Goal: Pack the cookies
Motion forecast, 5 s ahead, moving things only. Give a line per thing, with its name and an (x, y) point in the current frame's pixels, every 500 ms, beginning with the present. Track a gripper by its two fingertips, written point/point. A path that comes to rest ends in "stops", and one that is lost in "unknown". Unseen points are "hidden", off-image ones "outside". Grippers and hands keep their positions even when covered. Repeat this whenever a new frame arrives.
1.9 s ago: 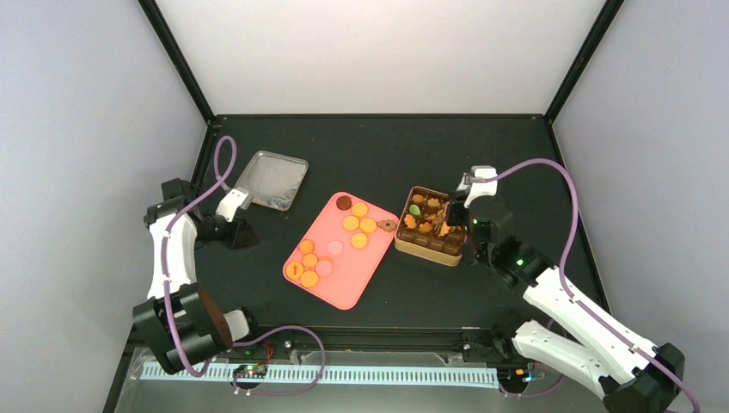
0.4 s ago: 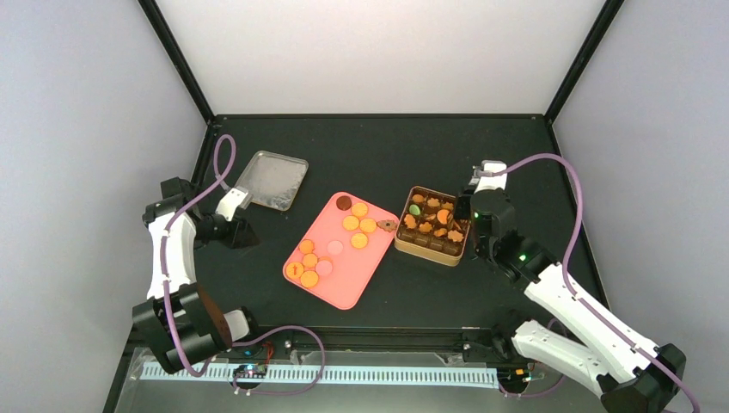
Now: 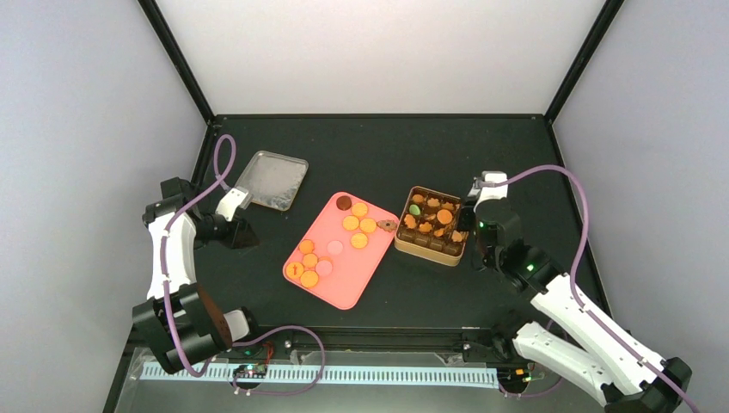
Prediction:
robot's right gripper: (465, 187)/(478, 187) (456, 187)/(469, 186) (455, 174)/(468, 174) (455, 159)/(467, 159) (453, 154)/(465, 155) (453, 162)/(462, 162) (458, 167)/(467, 167) (465, 171)/(472, 171) (461, 176)/(473, 177) (460, 172)/(470, 172) (458, 166)/(468, 167)

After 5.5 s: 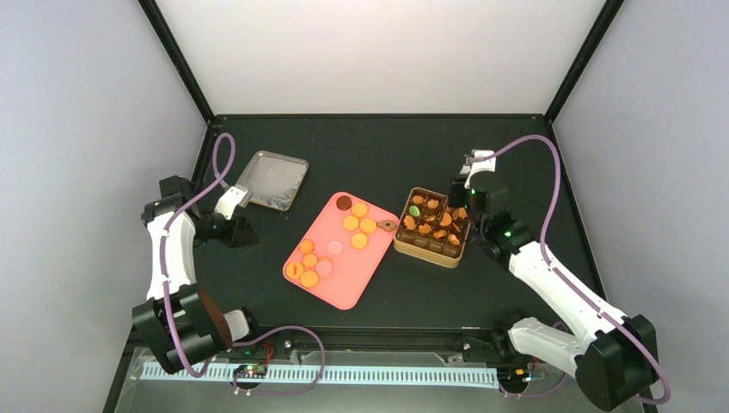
robot's right gripper: (455, 167)/(466, 168) (456, 167)/(466, 167) (460, 158)/(469, 158) (452, 162)/(462, 161) (448, 166)/(461, 166) (456, 168)/(465, 169) (469, 162)/(479, 163) (468, 165)/(479, 166) (472, 162)/(482, 163) stops

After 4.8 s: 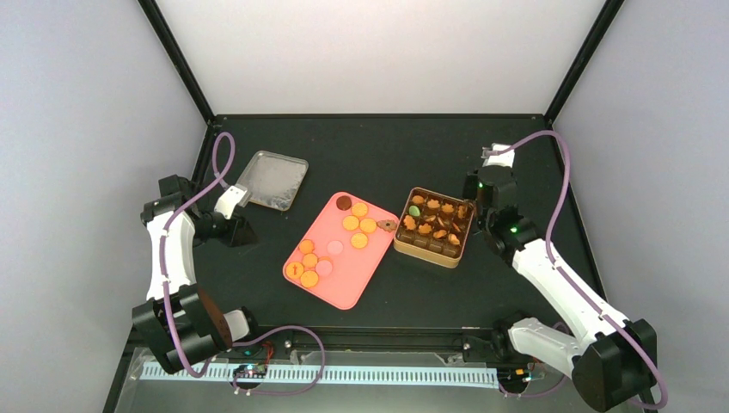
round orange cookie: (310, 260) (310, 260) (310, 260) (310, 260) (310, 260) (311, 259) (313, 258) (316, 255) (365, 236) (407, 221) (405, 234)
robot's right gripper: (481, 160)/(491, 161) (475, 162)/(484, 163) (485, 162)/(493, 163) (454, 160)/(463, 161) (315, 205)/(324, 199) (287, 210)/(296, 202) (288, 215)/(298, 207) (294, 212)/(298, 209) (342, 173)/(348, 170) (408, 181)/(414, 179) (403, 188)/(410, 185)

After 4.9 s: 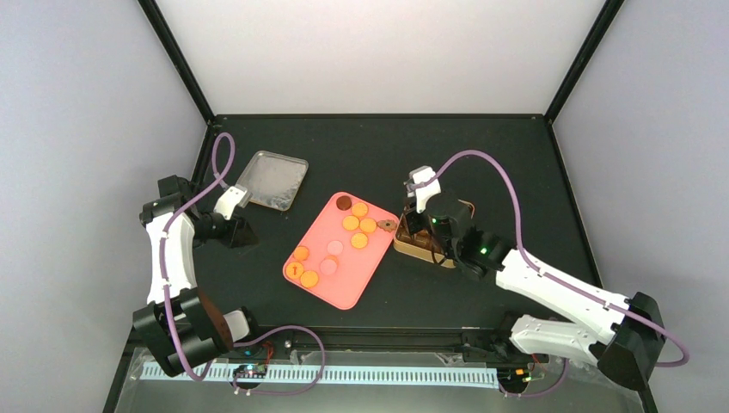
round pink cookie: (328, 266) (328, 266) (328, 266) (328, 266) (328, 266) (333, 265) (342, 263) (350, 262) stops
round orange cookie: (329, 264) (329, 264) (329, 264) (329, 264) (329, 264) (335, 263) (345, 261) (353, 261) stops
robot's right gripper: (404, 187)/(410, 184) (401, 185)/(410, 182) (376, 185)/(383, 181) (303, 220)/(309, 214) (294, 225)/(301, 217) (303, 225)/(311, 217) (327, 230)/(334, 222) (336, 221)/(344, 213) (332, 221)/(342, 213) stops

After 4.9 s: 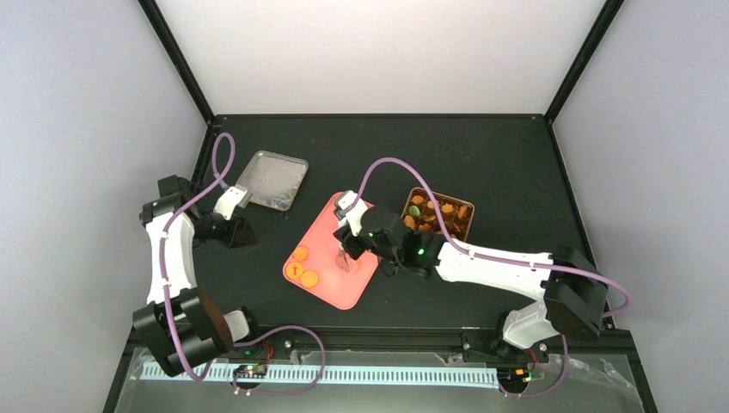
round pink cookie: (349, 264) (348, 264) (347, 264) (348, 260) (366, 238) (403, 218) (418, 233) (419, 238) stops
robot's right gripper: (330, 222)/(340, 212) (328, 226)/(338, 216) (326, 231)/(336, 221) (329, 228)/(335, 221) (341, 205)/(349, 198) (413, 185)/(422, 181) (415, 189)/(426, 185) (415, 190)/(426, 186) (416, 186)/(423, 183) stops

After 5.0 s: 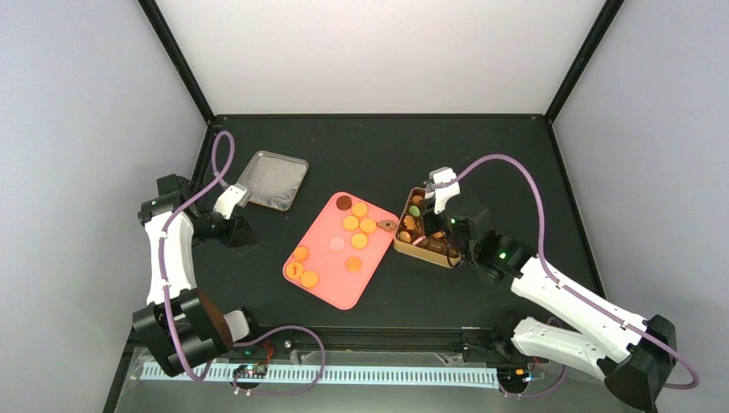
round orange cookie: (353, 264) (353, 264) (353, 264) (353, 264) (353, 264) (354, 263) (354, 262) (354, 263) (354, 264) (372, 261) (404, 253)
robot's right gripper: (421, 189)/(427, 187) (418, 192)/(424, 189) (372, 194)/(378, 191) (339, 218)/(350, 209) (335, 219)/(347, 210) (337, 221)/(348, 213) (338, 220)/(349, 213) (335, 225)/(346, 217) (333, 225)/(341, 219) (361, 201)/(370, 195) (432, 191)/(442, 189)

